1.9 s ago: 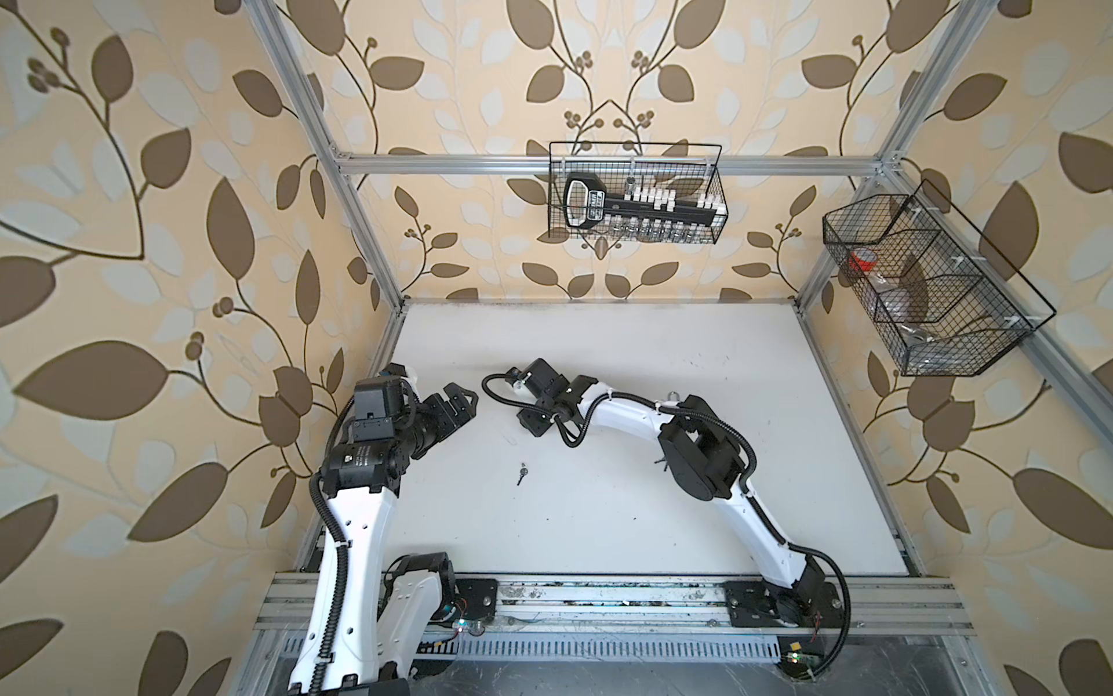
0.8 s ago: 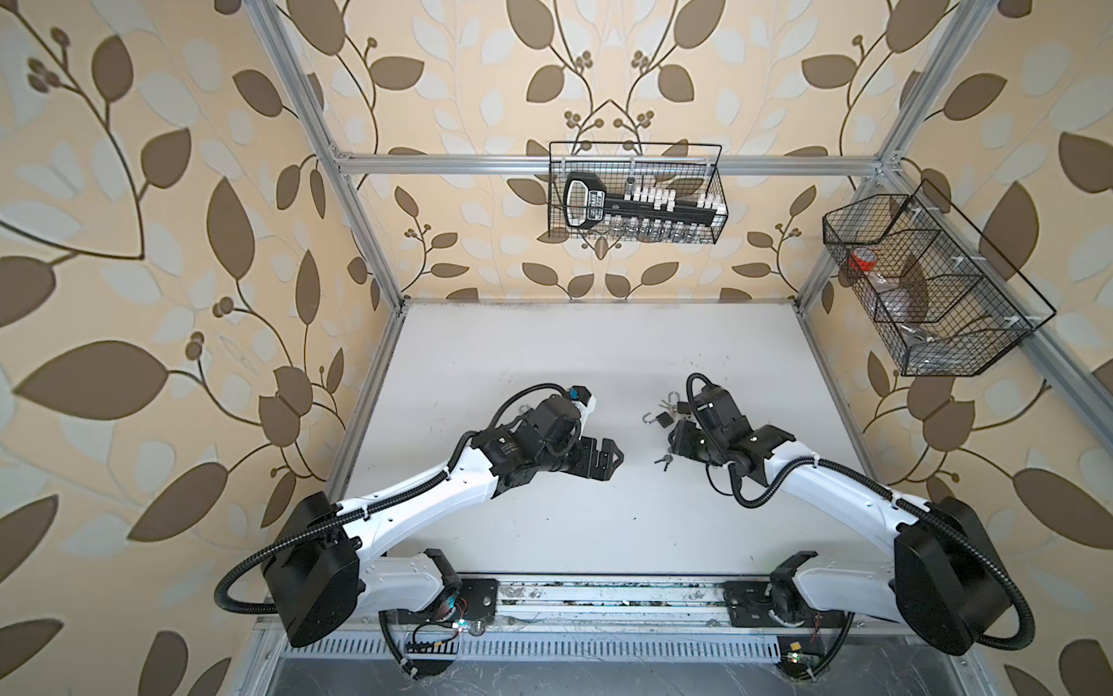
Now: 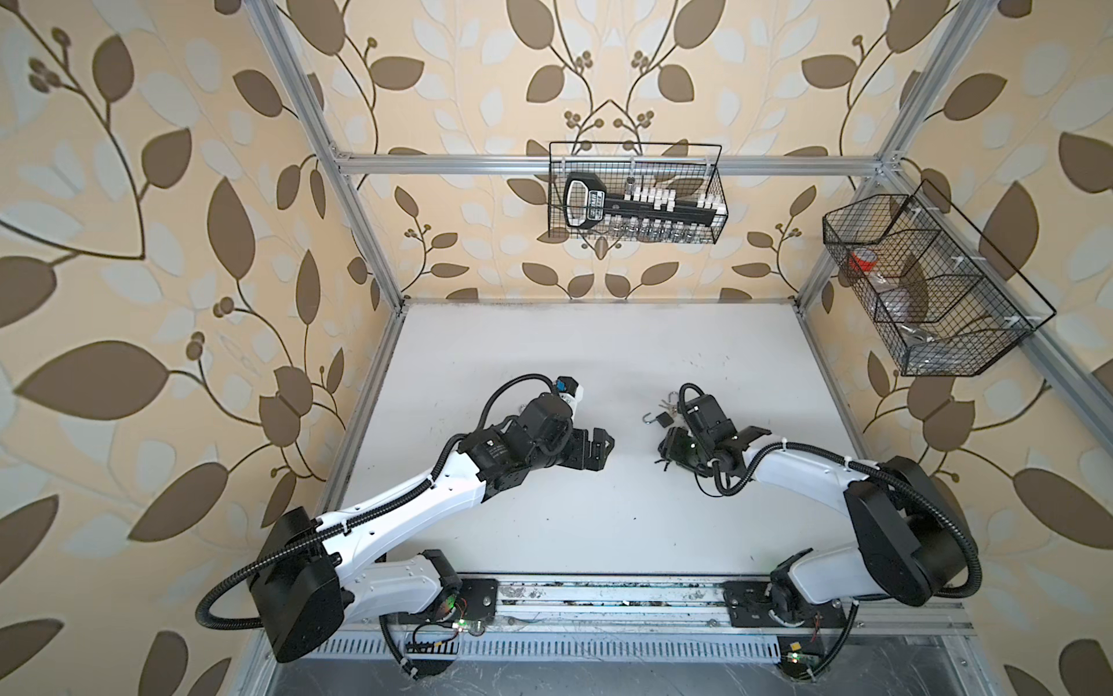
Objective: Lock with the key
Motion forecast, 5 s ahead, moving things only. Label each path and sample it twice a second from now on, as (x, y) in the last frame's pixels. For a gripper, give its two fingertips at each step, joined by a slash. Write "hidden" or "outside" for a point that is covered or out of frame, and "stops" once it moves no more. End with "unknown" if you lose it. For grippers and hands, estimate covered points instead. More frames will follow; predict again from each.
black padlock: (675, 442) (675, 442) (675, 442) (675, 442) (675, 442) (681, 435) (687, 428) (690, 420) (668, 411) (624, 427) (613, 431)
pair of keys on a ring: (666, 458) (666, 457) (666, 456) (666, 456) (670, 454) hidden hidden hidden (671, 430) (634, 452) (625, 457)
robot's left gripper: (570, 436)/(613, 444) (566, 435)/(609, 442) (564, 436)/(607, 444) (563, 437)/(606, 444) (563, 437)/(606, 444) (557, 432)/(600, 438) (545, 423)/(588, 425) (540, 421)/(582, 421) (541, 413)/(576, 411) (580, 411)/(599, 414) (599, 419)/(605, 420)
robot's right gripper: (661, 448)/(683, 459) (663, 435)/(686, 444) (668, 429)/(691, 436) (670, 432)/(690, 436) (676, 438)/(693, 442) (677, 434)/(690, 436) (683, 442)/(696, 444) (689, 416)/(701, 417) (675, 402)/(685, 397) (618, 433)/(626, 422) (612, 437)/(620, 426)

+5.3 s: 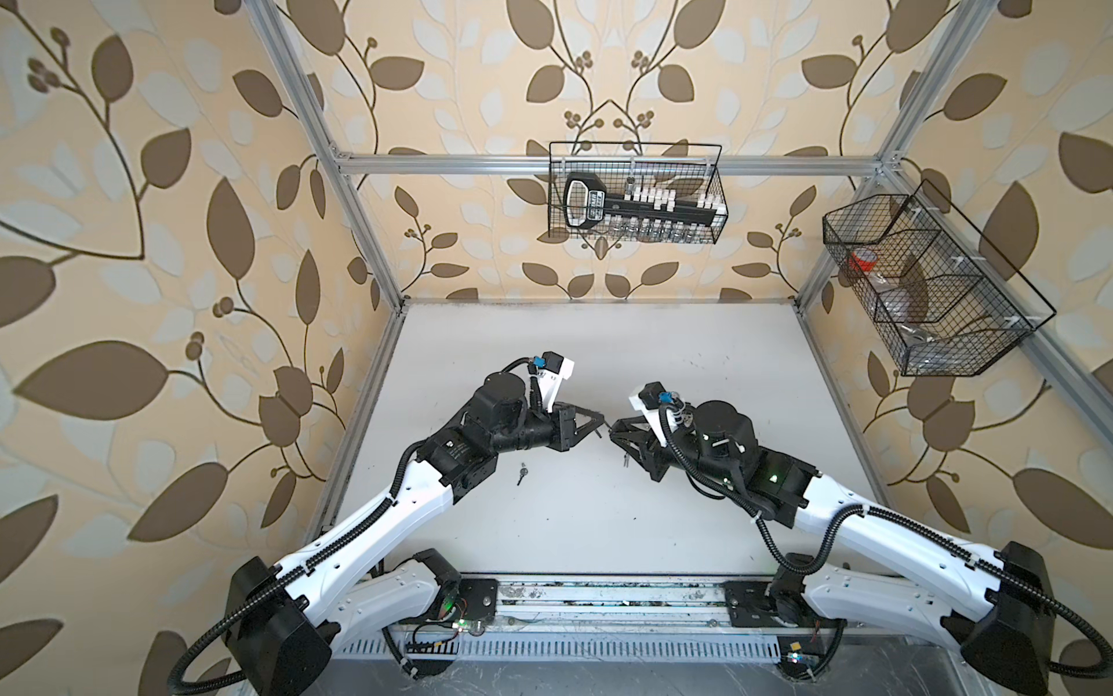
pair of keys on a ring: (626, 456) (621, 449) (614, 441) (607, 433) (605, 436) (605, 440) (610, 444) (614, 458) (615, 462) (616, 456) (618, 448)
robot's right gripper: (612, 435)/(620, 425) (618, 442)/(634, 419) (604, 444)/(615, 422) (599, 445)/(610, 422) (591, 433)/(598, 418) (592, 429)/(595, 424) (600, 431)/(600, 426) (604, 446)/(602, 441) (606, 448)/(604, 444) (605, 434)/(604, 431) (606, 429)/(604, 425)

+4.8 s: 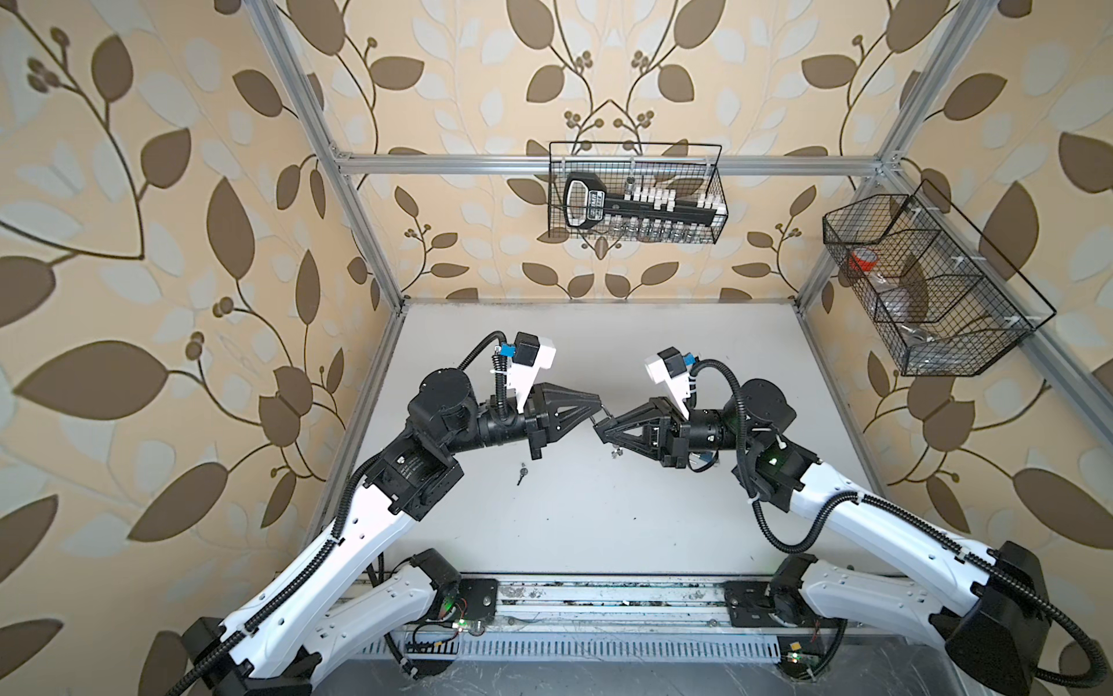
pair of keys on a ring: (616, 447) (619, 449) (621, 447) (623, 445) (631, 448) (622, 442) (604, 431) (599, 430) (598, 430) (597, 433) (606, 440)
robot's left gripper: (602, 405)/(603, 408) (600, 405)/(601, 407) (601, 405)/(602, 406) (605, 400)/(607, 402) (602, 418)/(603, 420) (598, 419)/(600, 421) (580, 403)/(582, 404) stops
robot's right gripper: (605, 431)/(604, 428) (606, 425)/(605, 422) (610, 418)/(609, 415) (609, 414)/(608, 411) (620, 433)/(620, 429) (622, 436)/(622, 413) (602, 446)/(612, 423) (594, 430)/(602, 417) (594, 428)/(599, 421) (595, 426)/(596, 425) (607, 437)/(608, 436)

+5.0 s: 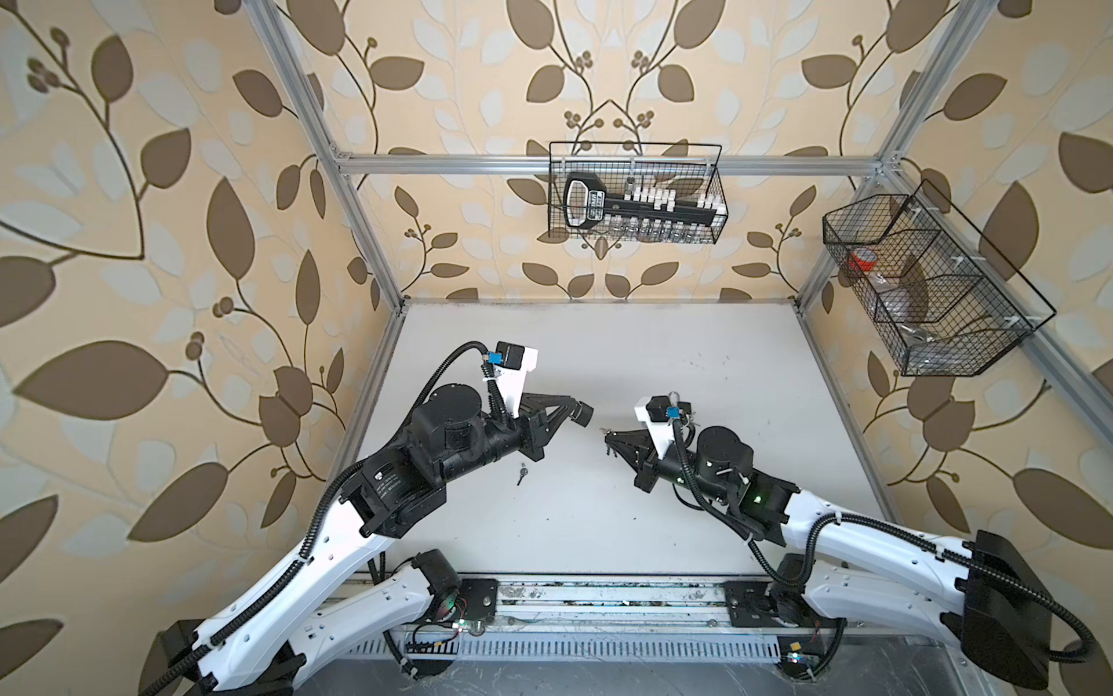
black padlock: (579, 411) (544, 403) (521, 407) (501, 412) (503, 414) (504, 414) (506, 416) (513, 414) (533, 411) (565, 419) (580, 423)
pair of keys on a ring: (607, 440) (604, 471) (579, 484) (548, 492) (551, 485) (551, 478) stops
robot's left gripper: (572, 402)/(574, 403) (542, 395)/(544, 395) (499, 398)/(501, 397) (492, 404)/(494, 402) (494, 407)/(496, 406) (495, 406)/(497, 405) (496, 407)/(498, 406) (504, 404)/(506, 403) (526, 401)/(527, 400) (558, 409)/(559, 409) (575, 413)/(577, 413)
robot's right gripper: (608, 437)/(608, 436) (605, 458)/(606, 458) (553, 487)/(554, 487) (550, 489)/(550, 489) (548, 479)/(549, 478) (550, 471)/(550, 471) (546, 470)/(555, 467) (555, 455)/(573, 445) (591, 441)/(613, 425) (601, 453)/(616, 424) (581, 447)/(597, 414)

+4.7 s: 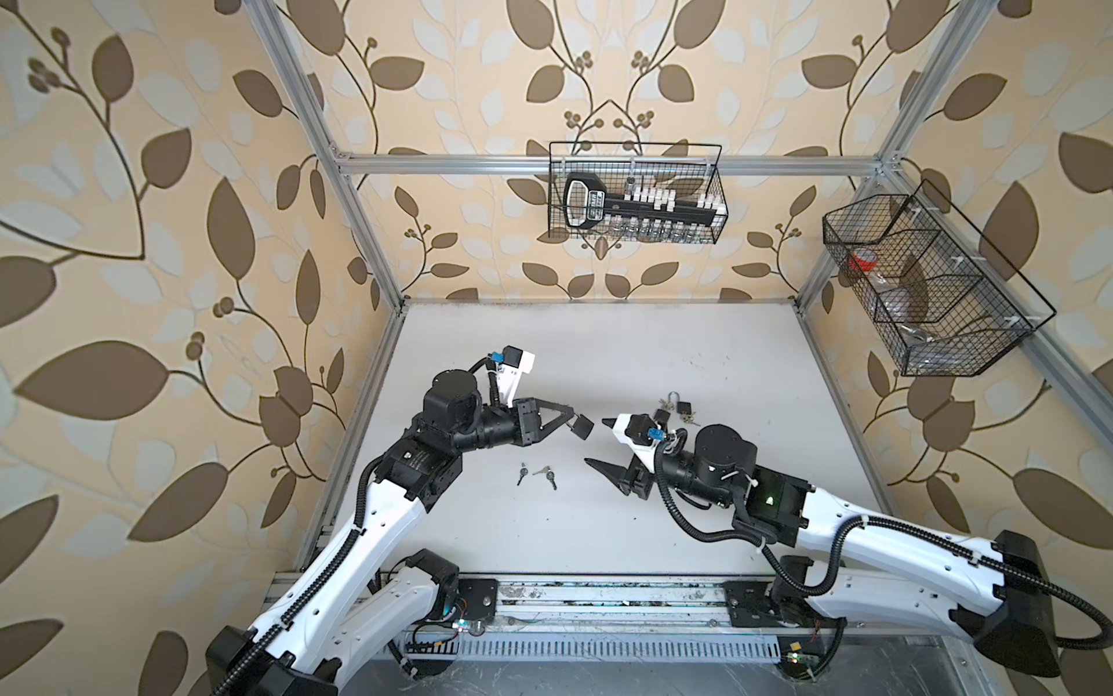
robot's left gripper: (571, 412)/(572, 412) (576, 413)/(577, 413) (577, 414)/(578, 414) (576, 414)/(577, 414) (548, 406)/(575, 406) (509, 422)/(550, 414) (482, 439)/(509, 411) (480, 435)/(495, 404) stops
robot's right gripper: (587, 458)/(603, 422) (578, 445)/(593, 416) (578, 441)/(590, 417) (580, 436)/(588, 422) (591, 435)/(600, 423) (597, 451)/(606, 441) (563, 440)/(572, 432) (552, 422)/(562, 414) stops

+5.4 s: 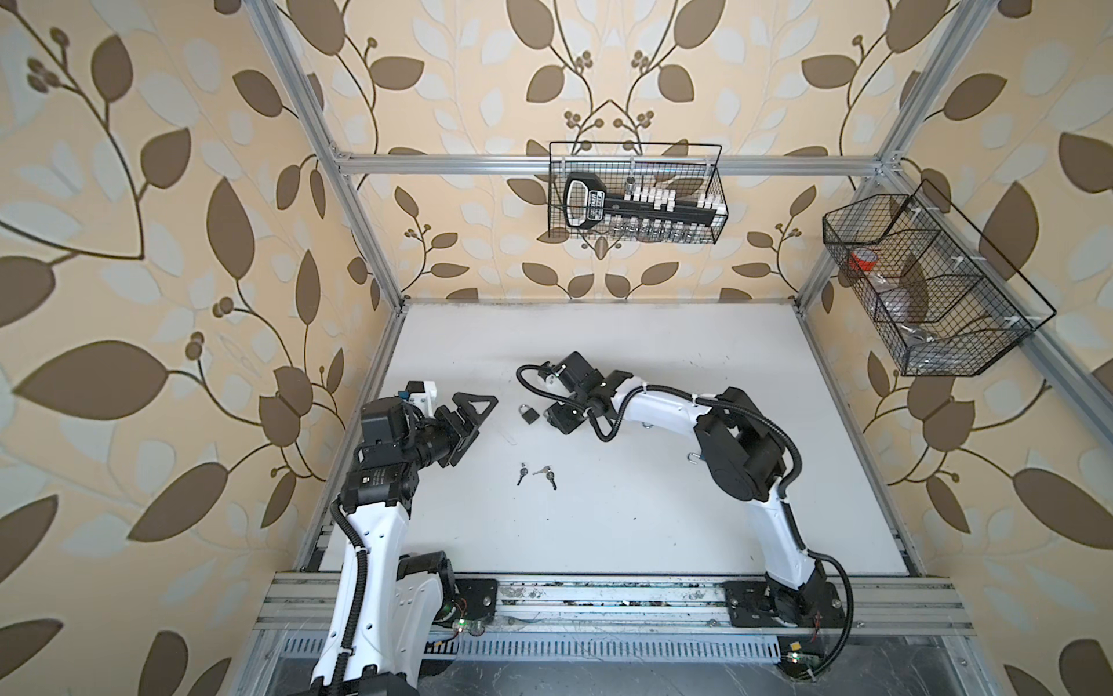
black padlock with silver shackle: (657, 418) (657, 418) (654, 414) (651, 411) (647, 406) (639, 394) (636, 389) (634, 394) (631, 406) stops
robot's left gripper: (477, 429)/(494, 400) (534, 444)/(568, 430) (591, 439)/(632, 440) (581, 434)/(623, 435) (576, 436)/(619, 437) (537, 438)/(571, 423) (551, 433)/(581, 418) (556, 435)/(587, 423) stops
robot's right gripper: (552, 420)/(565, 410) (643, 421)/(659, 417) (672, 432)/(675, 431) (671, 424)/(672, 424) (652, 414)/(654, 413) (634, 401)/(644, 398) (633, 388)/(648, 384) (628, 393)/(643, 389) (623, 409)/(638, 404) stops

